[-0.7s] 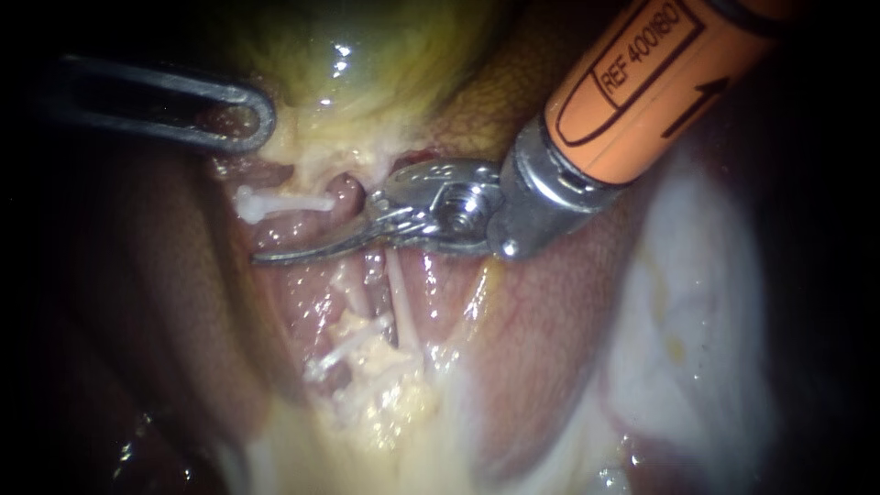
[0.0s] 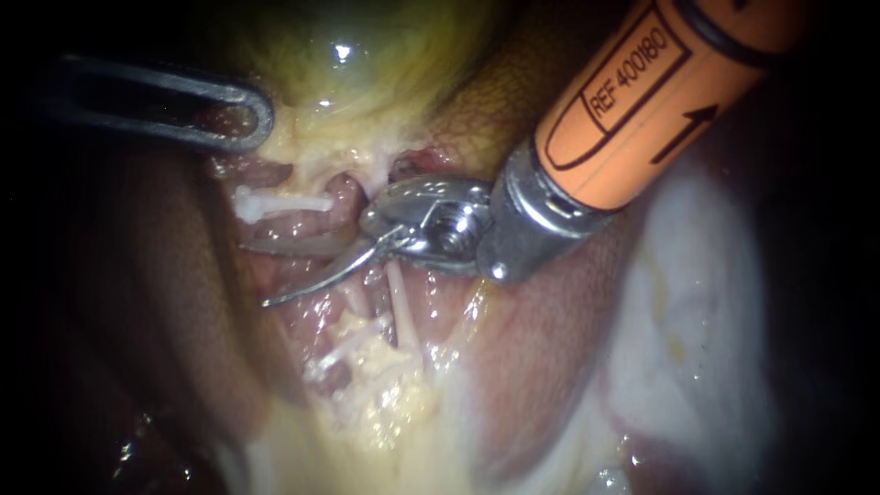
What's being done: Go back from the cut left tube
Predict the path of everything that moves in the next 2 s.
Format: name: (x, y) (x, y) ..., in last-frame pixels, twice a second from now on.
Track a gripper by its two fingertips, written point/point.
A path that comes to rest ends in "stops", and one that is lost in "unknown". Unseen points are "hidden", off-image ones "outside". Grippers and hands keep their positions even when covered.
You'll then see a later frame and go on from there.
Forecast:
green gallbladder: (360, 62) (360, 62) (360, 62) (369, 63) (382, 76)
left gripper: (272, 118)/(268, 129) (271, 118)/(267, 129) (272, 118)/(268, 129) (291, 124)/(287, 135) (338, 140)/(334, 151)
right gripper (scissors): (239, 245)/(260, 305) (374, 254)/(389, 353) (529, 243)/(536, 345) (536, 241)/(539, 342) (540, 242)/(543, 344)

